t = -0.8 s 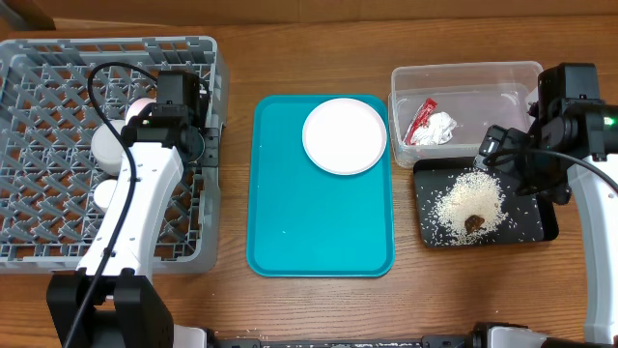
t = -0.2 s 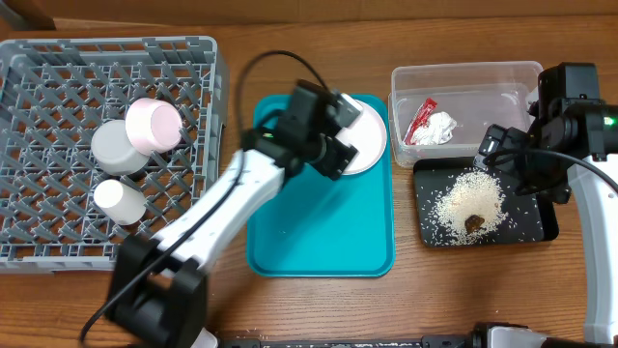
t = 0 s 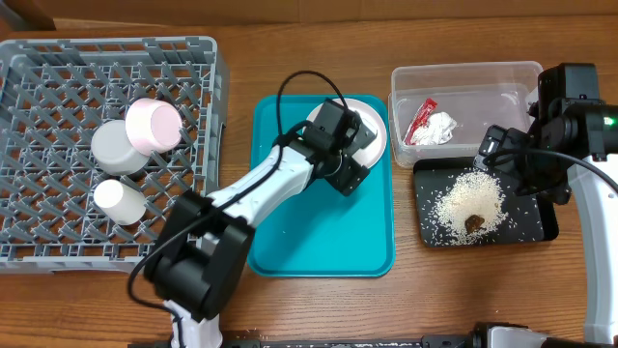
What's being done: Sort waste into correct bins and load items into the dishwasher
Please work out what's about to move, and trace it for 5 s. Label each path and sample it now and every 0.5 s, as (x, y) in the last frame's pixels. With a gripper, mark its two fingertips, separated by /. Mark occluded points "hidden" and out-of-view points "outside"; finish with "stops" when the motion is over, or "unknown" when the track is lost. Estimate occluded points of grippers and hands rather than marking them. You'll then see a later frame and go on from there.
white round plate: (345, 136) (324, 143) (277, 122) (219, 96) (196, 104) (197, 127) (197, 136) stops
robot's left gripper: (332, 148)/(360, 175) (334, 184)/(336, 186) (325, 125)/(325, 125) (221, 83)/(221, 83) (205, 86)/(205, 85) (175, 107)/(199, 90) (168, 145)/(219, 134) (169, 172)/(223, 166) (158, 222)/(218, 225) (164, 245)/(222, 246) (164, 246)/(222, 247)
robot's right gripper: (480, 164)/(534, 186) (480, 163)/(534, 186) (480, 164)/(534, 186) (480, 165)/(534, 187) (480, 165)/(534, 187) (478, 161)/(531, 184) (405, 116)/(452, 119) (427, 141)/(479, 146) (463, 207)/(520, 210) (463, 214)/(520, 217) (474, 189)/(533, 188)

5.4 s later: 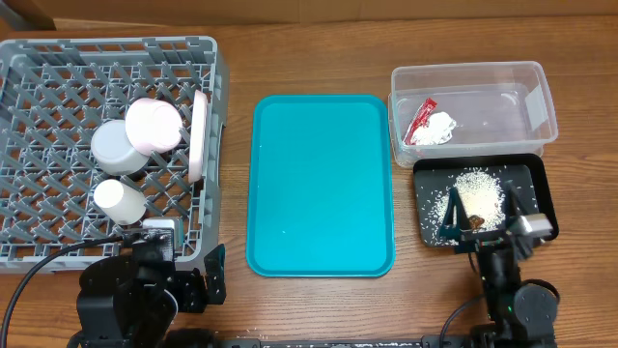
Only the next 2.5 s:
robot's left gripper: (165, 246)/(222, 248) (165, 246)/(222, 248) (165, 246)/(222, 248) (177, 217)/(232, 223) (184, 203)/(234, 206) (184, 203)/(234, 206)
robot's right gripper: (453, 189)/(505, 184) (445, 197)/(494, 194) stops

